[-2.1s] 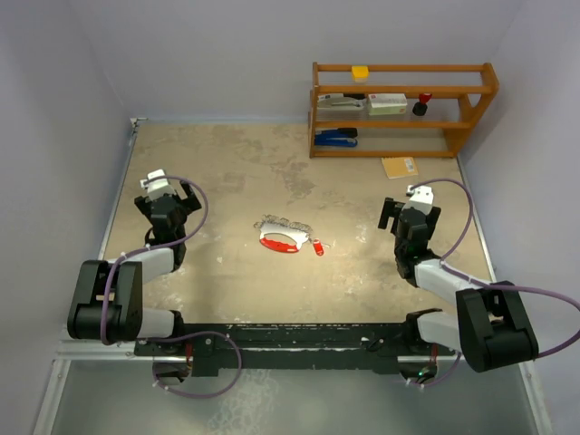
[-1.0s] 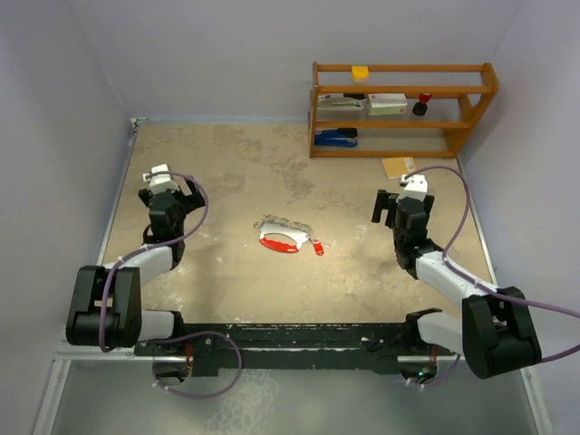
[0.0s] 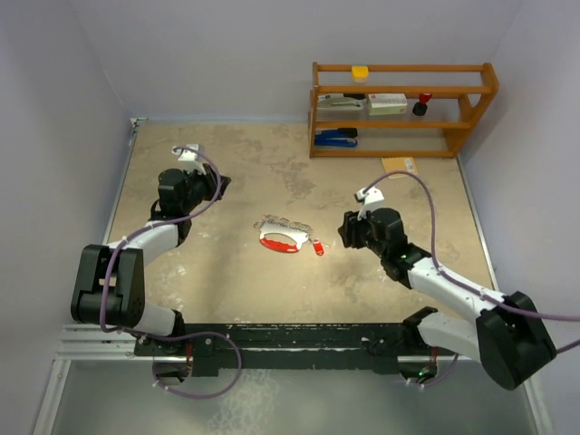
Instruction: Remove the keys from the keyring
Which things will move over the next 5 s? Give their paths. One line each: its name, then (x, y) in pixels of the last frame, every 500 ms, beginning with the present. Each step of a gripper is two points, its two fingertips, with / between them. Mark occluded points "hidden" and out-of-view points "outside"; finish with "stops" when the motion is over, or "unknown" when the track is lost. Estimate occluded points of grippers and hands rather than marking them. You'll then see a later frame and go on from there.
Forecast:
metal keyring holder with red handle: (283, 235) (283, 235) (283, 235) (283, 235) (283, 234) (292, 225) (300, 213) (304, 211) (312, 217) (311, 215) (303, 217)
key with red tag: (319, 247) (319, 247) hidden (318, 247) (314, 247) (311, 226) (311, 203) (314, 195) (314, 200) stops
robot's left gripper: (227, 178)/(230, 178) (229, 179)/(230, 179) (229, 179)/(230, 179) (229, 179)/(230, 179) (230, 179)/(231, 179) (230, 179)/(231, 179) (233, 161)/(234, 161) (264, 138)/(264, 138) (295, 164)/(295, 164) (300, 190)/(302, 196) (302, 191)/(303, 198)
robot's right gripper: (339, 229)/(351, 225) (321, 241)/(330, 237) (310, 241)/(321, 235) (309, 242)/(319, 236) (312, 238)/(314, 237) (316, 230)/(316, 230) (314, 198)/(314, 198) (313, 188)/(313, 188) (313, 194)/(313, 194) stops

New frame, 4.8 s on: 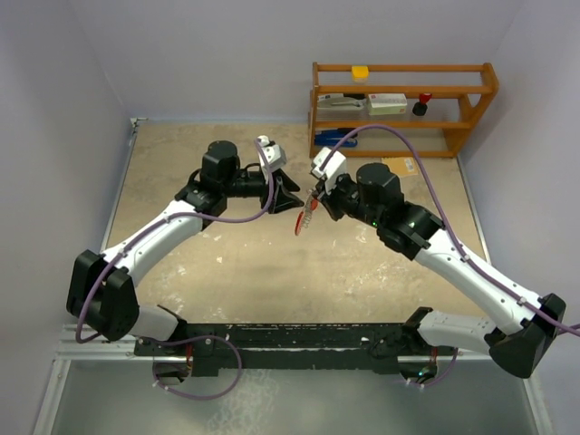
metal keyring holder with red handle: (304, 216) (300, 219) (311, 221) (306, 222) (307, 224) (309, 225) (303, 225) (305, 226) (306, 227) (297, 234) (296, 232)
key with red tag: (314, 202) (313, 208) (313, 209) (312, 210) (311, 211) (310, 211) (308, 211) (308, 213) (308, 214) (305, 218) (304, 218)
robot's left gripper: (301, 190)/(304, 202) (304, 193)/(305, 197) (304, 192)/(305, 205) (305, 197)/(306, 202) (307, 201)/(307, 203) (307, 203)/(307, 205) (302, 202)/(302, 203) (300, 191)/(300, 192) (301, 196)/(302, 214) (302, 201)/(303, 212) (303, 204)/(303, 209)
robot's right gripper: (313, 193)/(313, 193) (312, 199)/(312, 199) (311, 199)/(311, 199) (310, 201)/(310, 201) (310, 201)/(310, 201) (309, 200)/(309, 200) (306, 199)/(306, 199) (307, 202)/(307, 202) (307, 203)/(307, 203) (304, 207)/(304, 207) (304, 208)/(304, 208)

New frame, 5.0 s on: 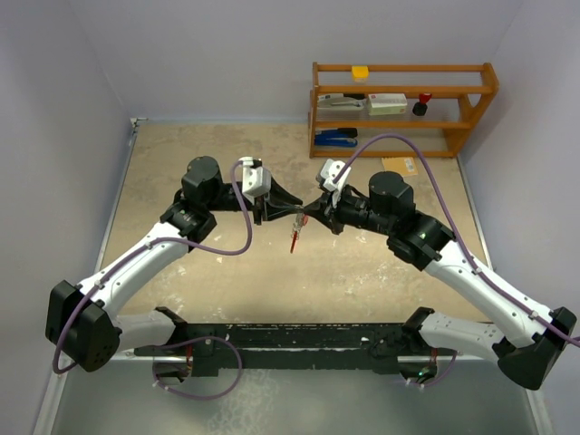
metal keyring holder with red handle: (296, 232) (299, 231) (303, 234) (300, 237) (330, 266) stops
key with red tag: (304, 218) (304, 219) (306, 219) (309, 220) (369, 255) (367, 259) stops
robot's left gripper: (303, 204)/(303, 209) (303, 205)/(303, 215) (302, 209)/(302, 211) (297, 204)/(297, 205) (298, 194)/(299, 198) (297, 194)/(301, 203) (299, 200)/(305, 207) stops
robot's right gripper: (304, 208)/(304, 208) (304, 208)/(304, 208) (304, 208)/(304, 208) (305, 208)/(306, 206) (311, 201)/(311, 201) (319, 220)/(349, 208) (354, 214)/(371, 214) (360, 243)/(370, 243) (362, 247)/(374, 247) (359, 251)/(372, 251) (352, 251)/(367, 249)

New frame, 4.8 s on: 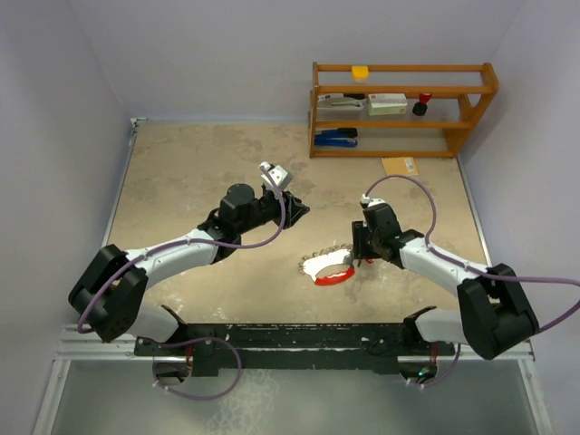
key with red tag: (366, 260) (359, 254) (356, 250) (356, 247) (356, 246) (357, 247) (357, 247) (356, 243) (354, 242) hidden (348, 246)
robot's left gripper: (303, 202)/(309, 208) (303, 202)/(309, 208) (302, 202)/(309, 208) (301, 203)/(307, 209) (298, 203)/(305, 210) (298, 203)/(305, 210) (298, 204)/(305, 210) (298, 204)/(305, 211) (296, 204)/(303, 210) (291, 203)/(298, 209) (289, 204)/(296, 210)
robot's right gripper: (354, 252)/(368, 250) (351, 246)/(363, 245) (354, 241)/(354, 241) (348, 219)/(348, 219) (346, 222)/(352, 221) (352, 239)/(357, 237) (352, 243)/(360, 241) (346, 236)/(355, 234) (343, 237)/(355, 234) (339, 240)/(352, 237) (339, 245)/(354, 242)

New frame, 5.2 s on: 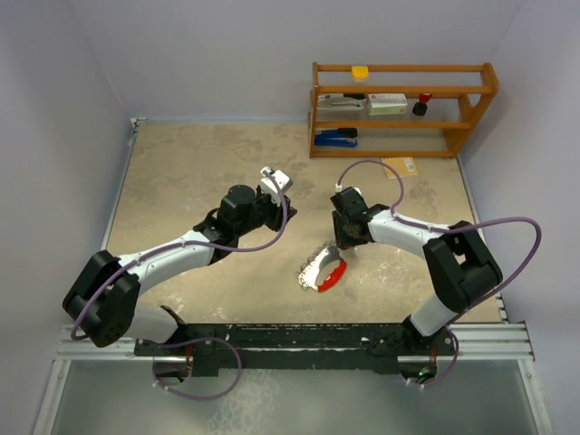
metal keyring holder with red handle: (323, 267) (325, 265) (326, 264) (326, 264) (326, 264) (326, 264) (326, 264) (326, 264) (328, 263) (332, 246) (327, 227)
key with red tag: (348, 246) (355, 246) (358, 245) (358, 245) (358, 245) (358, 245) (358, 245) (358, 244) (358, 243) (351, 226) (342, 204)
robot's left gripper: (289, 203)/(296, 210) (289, 203)/(297, 210) (295, 204)/(302, 211) (324, 220)/(330, 234) (339, 228)/(341, 235) (339, 230)/(341, 241) (343, 237)/(345, 249) (346, 236)/(348, 246) (348, 240)/(348, 241) (342, 230)/(343, 231) (342, 197)/(342, 199)
robot's right gripper: (342, 245)/(352, 243) (352, 242)/(352, 242) (355, 228)/(355, 228) (361, 215)/(371, 215) (366, 210)/(378, 211) (367, 209)/(379, 209) (372, 205)/(384, 206) (371, 206)/(383, 207) (371, 210)/(384, 210) (372, 211)/(383, 212) (365, 208)/(375, 208)

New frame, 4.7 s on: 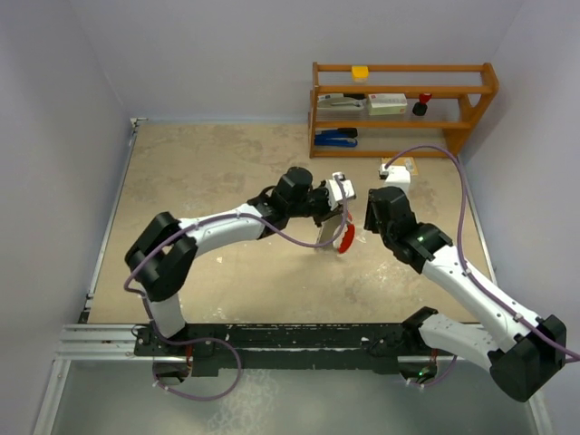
metal keyring holder with red handle: (334, 231) (321, 224) (320, 219) (327, 208) (327, 203) (328, 201) (329, 206) (326, 206) (339, 193) (343, 192) (345, 185)
key with red tag: (346, 211) (337, 198) (335, 193) (335, 189) (336, 185) (337, 182) (338, 179) (340, 175) (349, 166) (354, 163) (356, 153)
robot's left gripper: (345, 210)/(345, 211) (338, 188)/(338, 189) (334, 185)/(334, 186) (334, 179)/(334, 180) (333, 177)/(334, 178) (334, 175)/(335, 177) (334, 174)/(335, 176) (335, 174)/(336, 175) (329, 166)/(335, 175) stops
robot's right gripper: (370, 212)/(382, 213) (360, 200)/(368, 199) (341, 193)/(350, 188) (335, 196)/(343, 189) (337, 191)/(345, 185) (332, 186)/(340, 180) (332, 178)/(338, 173) (335, 175)/(335, 175) (348, 172)/(348, 172) (352, 163)/(352, 163) (354, 154)/(354, 154)

